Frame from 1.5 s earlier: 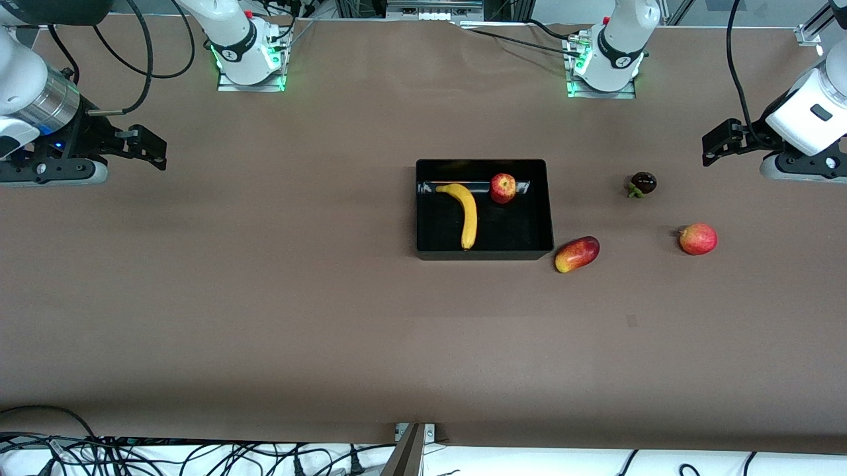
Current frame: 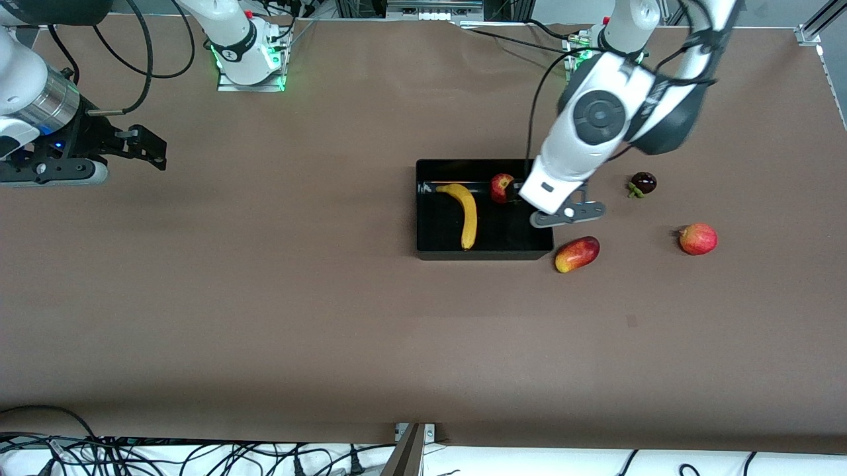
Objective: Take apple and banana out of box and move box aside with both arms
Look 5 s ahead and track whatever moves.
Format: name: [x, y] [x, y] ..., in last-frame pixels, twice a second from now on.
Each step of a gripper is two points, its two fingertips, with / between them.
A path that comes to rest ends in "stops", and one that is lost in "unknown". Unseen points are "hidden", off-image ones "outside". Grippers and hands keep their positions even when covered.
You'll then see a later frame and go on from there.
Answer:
red apple: [503, 188] hidden hidden hidden hidden [595, 184] [608, 191] [597, 196] stops
robot's left gripper: [517, 200]/[557, 193] [493, 189]/[528, 184] [490, 191]/[524, 188] [493, 192]/[515, 190] [510, 191]/[535, 188] [582, 189]/[609, 191] [592, 194]/[615, 199] [583, 194]/[612, 201] [588, 196]/[624, 205] [513, 194]/[551, 199] [450, 213]/[484, 213]
robot's right gripper: [108, 168]/[162, 166] [108, 168]/[162, 166] [108, 168]/[162, 166] [108, 168]/[162, 166] [108, 168]/[162, 166] [109, 168]/[163, 166] [132, 166]/[186, 161] stops

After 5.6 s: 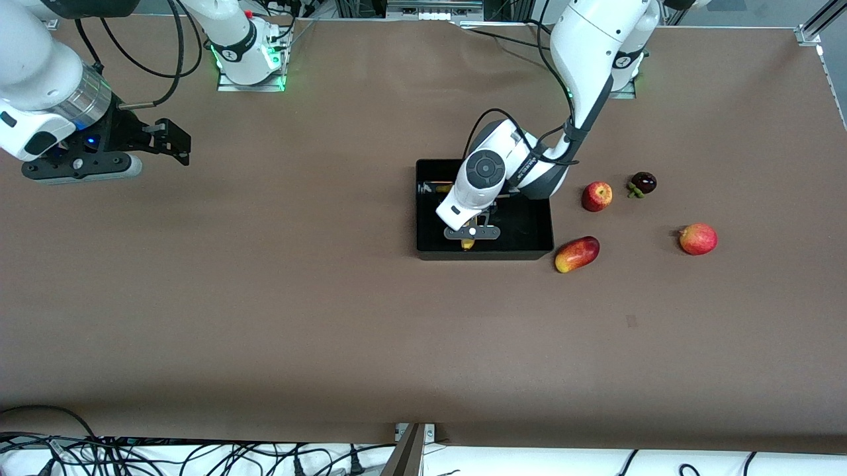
yellow banana: [464, 213] [460, 213] [502, 211] [593, 221] [653, 233] [640, 243] stops
robot's left gripper: [448, 214]/[477, 213] [457, 214]/[469, 214] [494, 210]/[508, 209] [598, 225]/[613, 228] [649, 242]/[662, 248] [628, 247]/[643, 255] [638, 241]/[673, 257] [661, 206]/[706, 223] [679, 188]/[731, 198] [682, 179]/[735, 186] [683, 178]/[736, 185]
robot's right gripper: [131, 166]/[184, 161] [131, 166]/[184, 161] [131, 166]/[184, 161] [131, 166]/[184, 161] [131, 166]/[184, 161] [131, 166]/[184, 161] [131, 166]/[184, 161] [130, 166]/[184, 161] [130, 166]/[184, 161] [131, 167]/[185, 161] [212, 182]/[260, 169]

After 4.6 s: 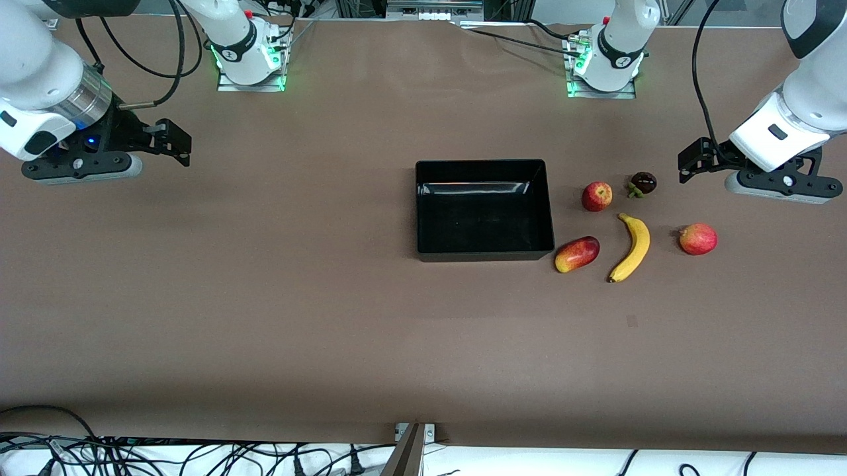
black box: [483, 210] [483, 210] [483, 210] [483, 210] [475, 215] [455, 227] [377, 237] [290, 240] [252, 237] stops
robot's left gripper: [682, 179]/[735, 186] [683, 178]/[736, 185] [693, 180]/[746, 185] [700, 178]/[752, 182] stops
robot's right gripper: [132, 168]/[186, 162] [228, 183]/[274, 169] [364, 190]/[404, 182] [406, 195]/[441, 189] [413, 202]/[426, 199] [399, 217]/[401, 217] [301, 237]/[304, 237] [212, 240]/[215, 240] [180, 234]/[182, 234] [169, 236]/[192, 233] [141, 208]/[186, 200]

